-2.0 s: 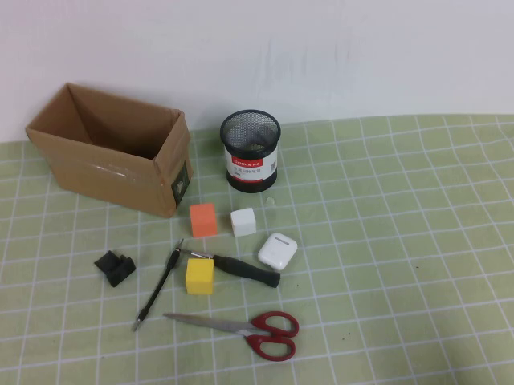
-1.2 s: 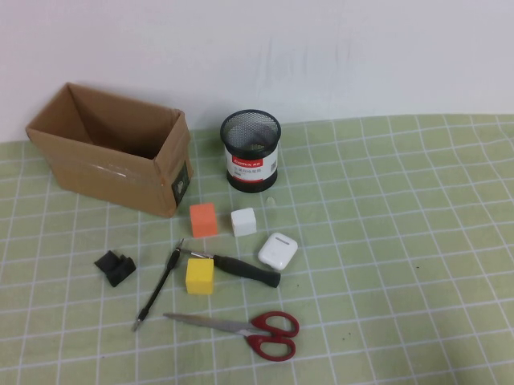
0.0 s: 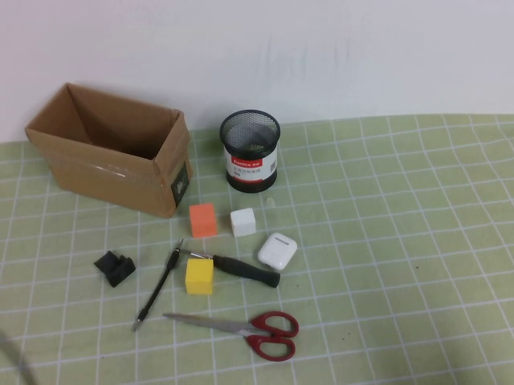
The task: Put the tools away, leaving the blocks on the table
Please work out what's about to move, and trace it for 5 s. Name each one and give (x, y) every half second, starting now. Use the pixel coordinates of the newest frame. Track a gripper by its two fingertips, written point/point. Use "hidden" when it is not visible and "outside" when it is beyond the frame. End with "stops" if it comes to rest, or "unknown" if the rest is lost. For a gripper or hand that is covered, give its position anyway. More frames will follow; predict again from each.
thin black screwdriver: (159, 286) (159, 286) (159, 286) (159, 286) (152, 283) (143, 281) (154, 240) (223, 128) (262, 79) (245, 104) (260, 131)
robot's left gripper: outside (50, 289)/(51, 289) (162, 255)/(162, 255) (168, 256)/(180, 262) (170, 258)/(181, 266) (169, 263)/(172, 265) (161, 222)/(165, 224) (249, 54)/(254, 56) (267, 60)/(272, 61) (250, 79)/(254, 80) (244, 89)/(261, 94)

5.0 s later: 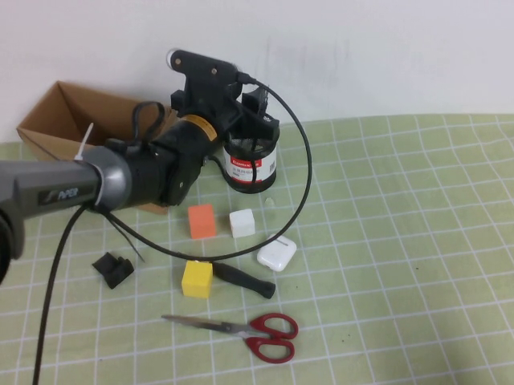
red-handled scissors: (245, 331) (245, 331) (245, 331) (245, 331) (245, 331) (245, 331) (245, 331) (245, 331) (217, 290) (124, 157) (99, 117)
robot's left gripper: (244, 89)/(261, 94) (198, 158)/(199, 158) (187, 280)/(187, 280) (239, 337)/(239, 337) (235, 343)/(234, 359) (226, 311)/(225, 336) (230, 317)/(221, 341) (228, 327)/(226, 334) (204, 309)/(202, 315) (105, 139)/(105, 145) (76, 109)/(76, 114)

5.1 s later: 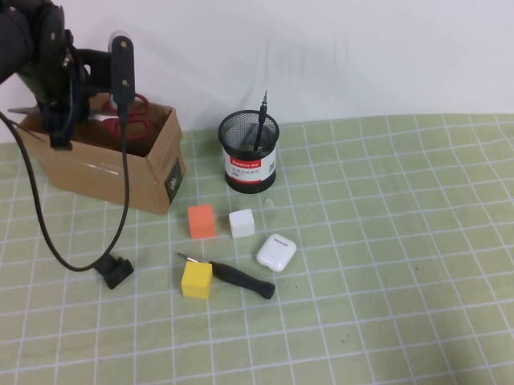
robot's left gripper: (80, 108)/(79, 113) (88, 104)/(88, 115) (92, 102)/(95, 113) (132, 150)/(132, 150) (34, 208)/(35, 208) outside outside outside outside stops

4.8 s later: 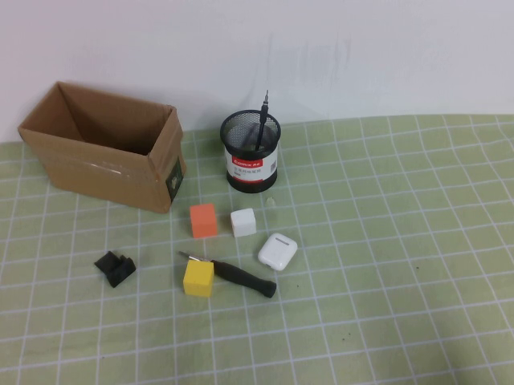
thick black-handled screwdriver: (231, 274) (231, 274) (231, 274) (231, 274) (231, 274) (231, 274) (231, 274) (231, 274) (232, 272) (253, 220) (274, 167)
robot's right gripper: outside outside outside outside (337, 217)/(337, 217) (240, 265)/(251, 246) (224, 279)/(234, 257) (206, 253)/(217, 232) (218, 274)/(226, 259) (232, 238)/(239, 229) (297, 171)/(305, 164)

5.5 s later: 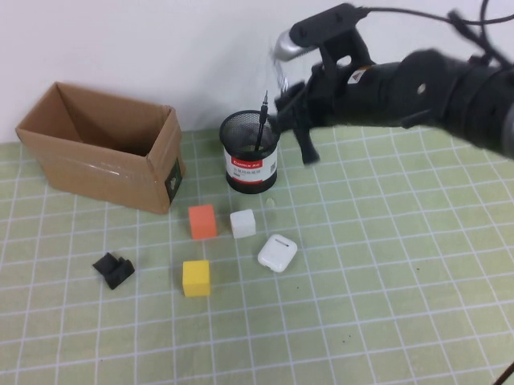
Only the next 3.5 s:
thick black-handled screwdriver: (295, 115) (262, 61) (250, 86) (256, 125) (260, 140) stops
robot's right gripper: (281, 101)/(291, 96) outside (239, 84)/(248, 81) (239, 90)/(259, 84) (289, 3)/(290, 3) (440, 113)/(440, 112) outside outside

